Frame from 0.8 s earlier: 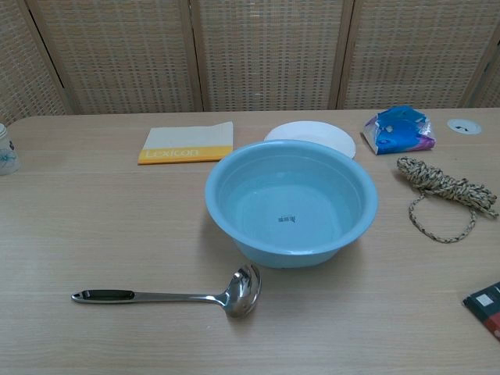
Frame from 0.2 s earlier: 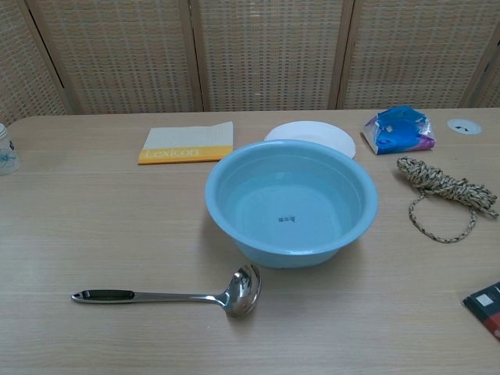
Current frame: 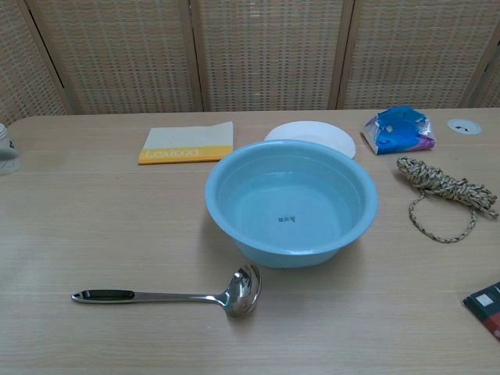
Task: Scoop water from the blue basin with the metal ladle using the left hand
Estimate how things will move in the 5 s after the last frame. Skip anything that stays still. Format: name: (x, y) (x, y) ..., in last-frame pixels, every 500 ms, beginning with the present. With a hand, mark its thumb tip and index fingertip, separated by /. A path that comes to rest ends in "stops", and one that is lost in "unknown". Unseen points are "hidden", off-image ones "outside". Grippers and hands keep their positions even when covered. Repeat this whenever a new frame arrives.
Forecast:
metal ladle: (189, 295) (189, 295) (189, 295) (189, 295) (189, 295) (189, 295) (189, 291) (174, 276) (180, 238) (234, 180) (263, 171)
left robot hand: outside (73, 309)/(105, 262) (101, 307)/(118, 284) (114, 308)/(130, 286) (120, 308)/(133, 289) (126, 308)/(135, 291) (122, 293)/(129, 281) (98, 266)/(108, 253) (97, 218)/(109, 205) (163, 163)/(171, 153) (204, 148)/(211, 140)

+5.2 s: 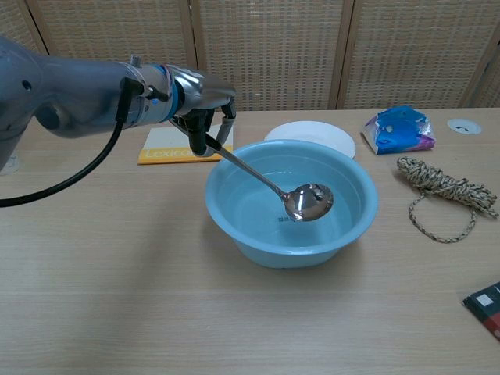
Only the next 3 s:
metal ladle: (266, 179) (273, 187) (281, 195) (277, 191) (268, 182) (258, 160) (261, 145)
left robot hand: (212, 152)/(219, 143) (227, 149)/(235, 141) (233, 158)/(241, 149) (231, 158)/(239, 150) (223, 155)/(230, 147) (215, 137)/(221, 130) (217, 121)/(223, 113)

